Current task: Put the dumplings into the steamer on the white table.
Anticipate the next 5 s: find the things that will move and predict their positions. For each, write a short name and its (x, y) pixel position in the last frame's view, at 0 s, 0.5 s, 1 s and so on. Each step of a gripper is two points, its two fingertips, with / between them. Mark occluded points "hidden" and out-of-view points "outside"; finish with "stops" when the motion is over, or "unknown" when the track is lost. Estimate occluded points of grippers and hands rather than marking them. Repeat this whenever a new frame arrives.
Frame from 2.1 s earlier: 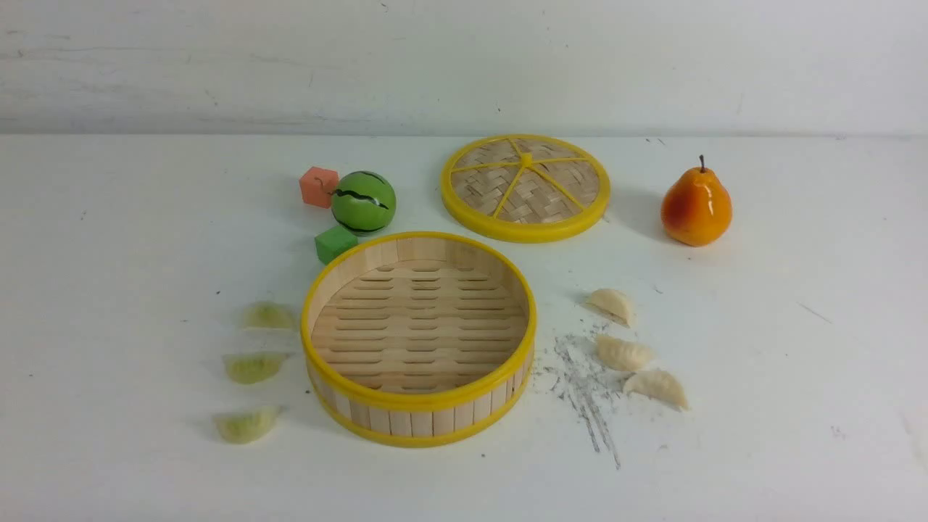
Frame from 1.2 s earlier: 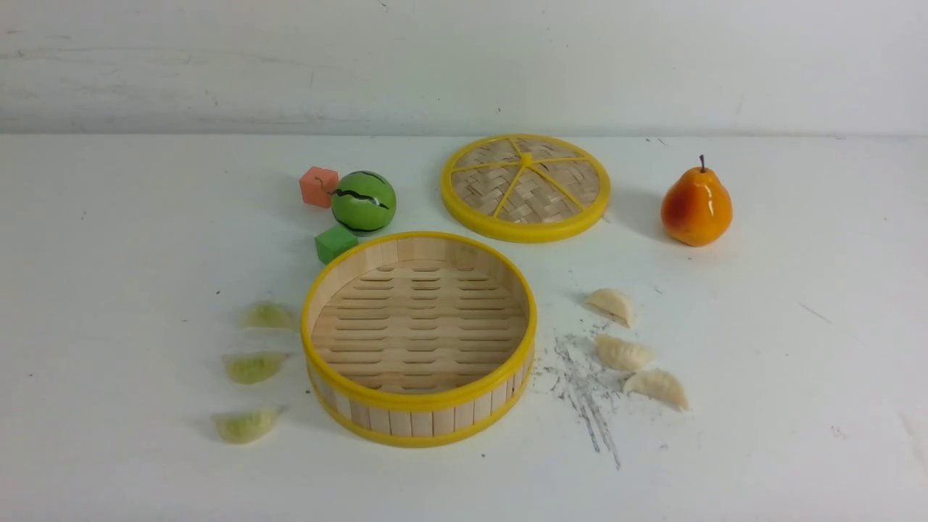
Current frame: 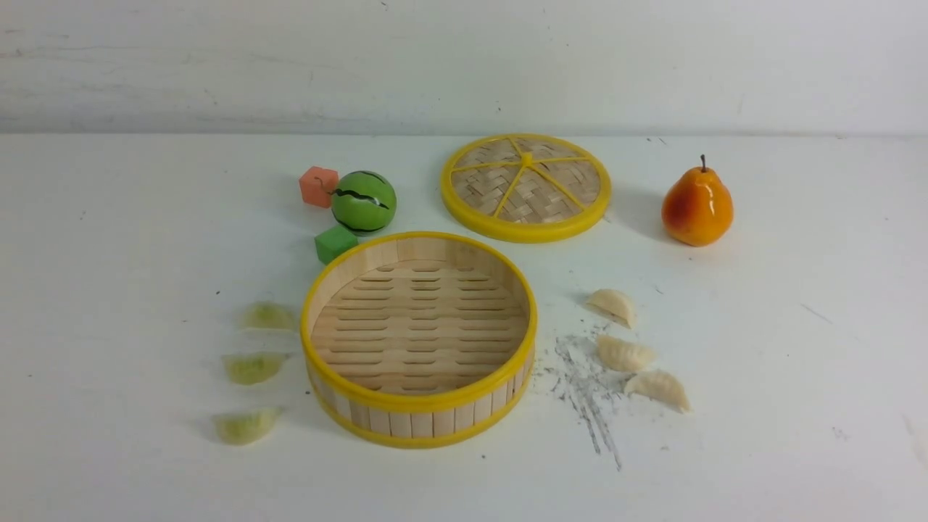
green dumpling: (268, 316) (268, 316) (268, 316) (268, 316) (268, 316) (262, 324) (259, 320) (274, 317) (340, 276) (393, 303) (396, 301)
robot's left gripper: outside outside (130, 282)/(130, 282) (232, 280)/(244, 276) (257, 297)/(287, 319) (284, 302)/(295, 309) (253, 289)/(282, 295) (236, 321)/(272, 319) (246, 266)/(268, 264) (392, 294)/(412, 296) (355, 240)/(398, 249)
robot's right gripper: outside outside (917, 383)/(917, 383) (798, 406)/(798, 406) (786, 409)/(787, 409) (785, 408)/(787, 407) (783, 404)/(786, 403) (778, 404)/(781, 403) stops

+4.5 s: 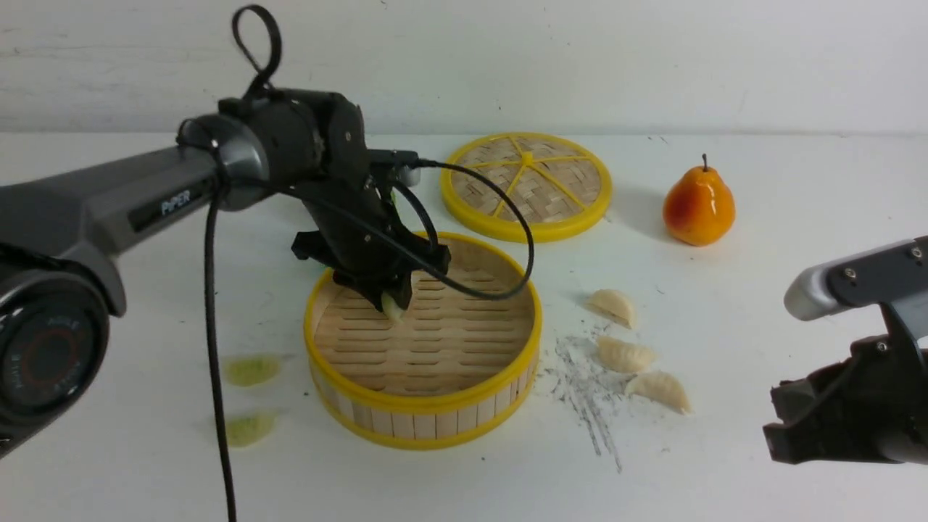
green dumpling: (254, 367) (255, 366) (257, 366) (258, 365) (242, 355) (239, 359) (235, 362) (234, 364) (235, 364) (234, 349) (318, 302)
robot's left gripper: (392, 294)/(412, 296) (355, 240)/(398, 249) (225, 305)/(270, 312) (232, 343)/(273, 353) (229, 342)/(257, 344) (215, 348)/(267, 360) (233, 345)/(267, 355) (235, 348)/(252, 349) (222, 362)/(266, 361) (234, 356)/(253, 356) (289, 251)/(309, 247)

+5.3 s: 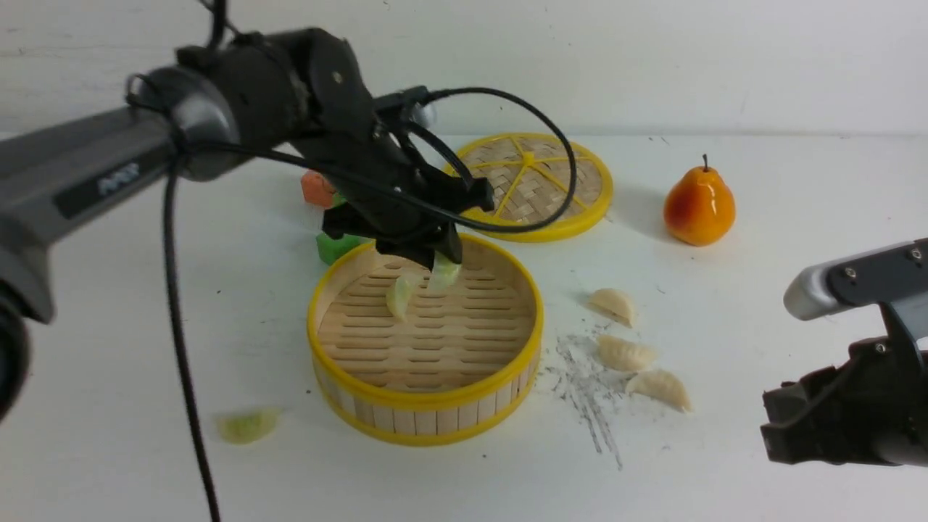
green dumpling: (444, 271) (438, 296) stops
green dumpling: (248, 426) (248, 426) (248, 426) (247, 427) (245, 432) (282, 371) (386, 259) (492, 292) (494, 300) stops
robot's left gripper: (441, 255)/(460, 252) (440, 286)/(460, 283) (355, 200)/(392, 205) (217, 369)/(251, 383) (257, 410)/(283, 436) (262, 394)/(282, 398) (397, 236)/(415, 230) (497, 275)/(514, 270) (486, 290)/(523, 279) (411, 145)/(434, 146) (142, 130)/(142, 130)
robot's right gripper: (765, 407)/(784, 400) (768, 418)/(788, 411) (768, 418)/(788, 411) (766, 418)/(788, 411) (766, 419)/(788, 411) (765, 419)/(788, 411) (764, 416)/(788, 408) (756, 426)/(780, 418) (755, 426)/(779, 418) (768, 467)/(791, 457) (678, 388)/(720, 365)

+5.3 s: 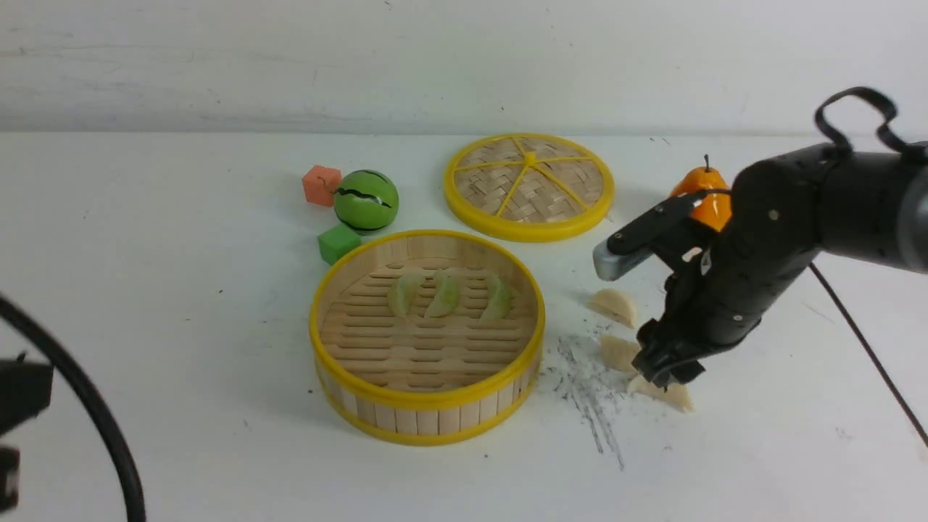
white dumpling: (661, 389) (572, 370) (483, 351) (410, 338) (398, 346) (387, 354) stops
white dumpling: (624, 352) (624, 352) (624, 352) (624, 352) (624, 352) (624, 352) (628, 357) (635, 364) (505, 274) (444, 344) (439, 345)
robot's left gripper: (36, 360)/(36, 360) outside outside outside outside outside outside stops
robot's right gripper: (651, 377)/(687, 347) (635, 402)/(655, 388) (588, 343)/(605, 337) (393, 341)/(413, 335) (380, 359)/(406, 355) (438, 260)/(486, 241) (600, 334)/(625, 305) (609, 371)/(621, 359) (477, 266)/(494, 261) (414, 339)/(433, 332) (422, 313)/(465, 299)

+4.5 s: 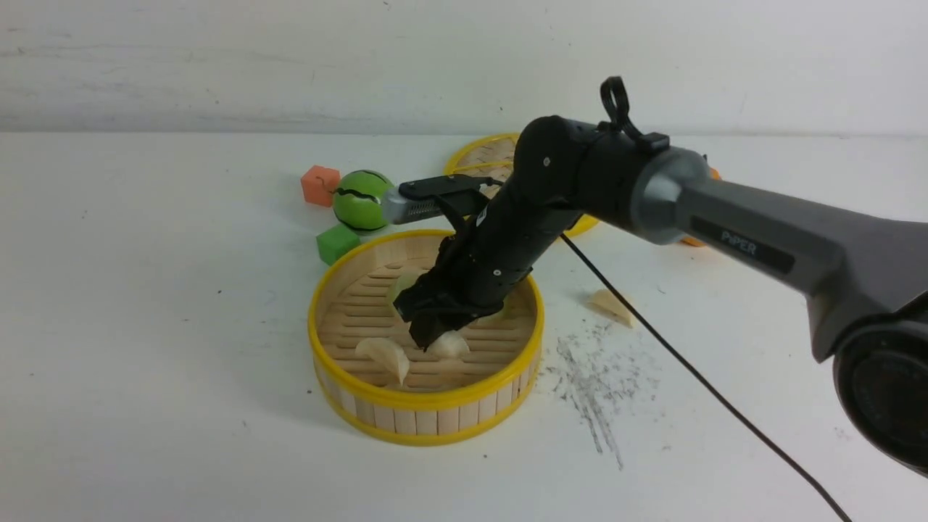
white dumpling: (610, 304) (610, 304) (612, 305) (611, 278) (574, 258) (489, 316) (484, 335) (472, 347) stops
robot's right gripper: (414, 339)/(433, 332) (422, 313)/(465, 299) (605, 265)/(635, 252) (602, 315)/(621, 307) (540, 230)/(561, 224) (471, 325)/(492, 311) (468, 346)/(493, 329) (461, 316)/(490, 298) (438, 328)/(458, 317) (428, 338)/(452, 323) (423, 335)/(447, 320)

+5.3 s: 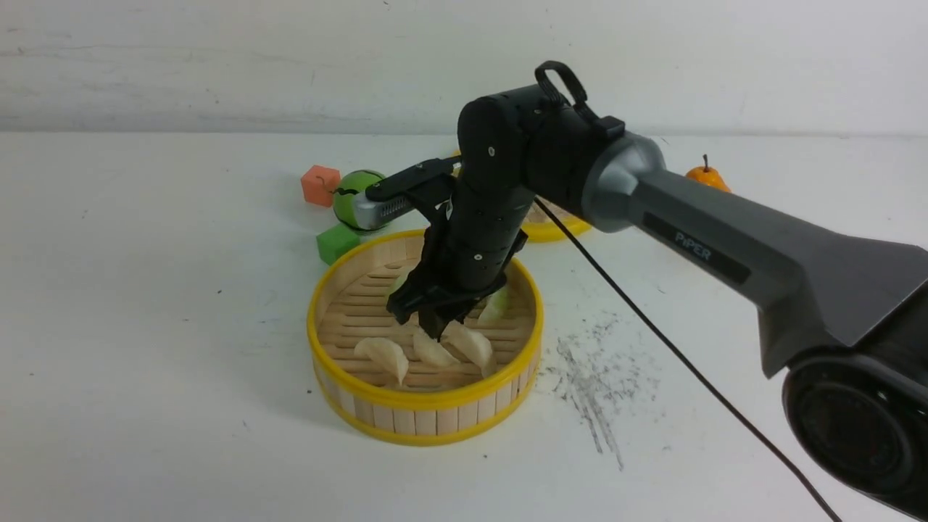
robot's right gripper: (424, 329)/(448, 314) (551, 49)/(554, 47) (794, 224)/(795, 223) (848, 401)/(851, 399) (911, 501)/(912, 500) outside outside stops

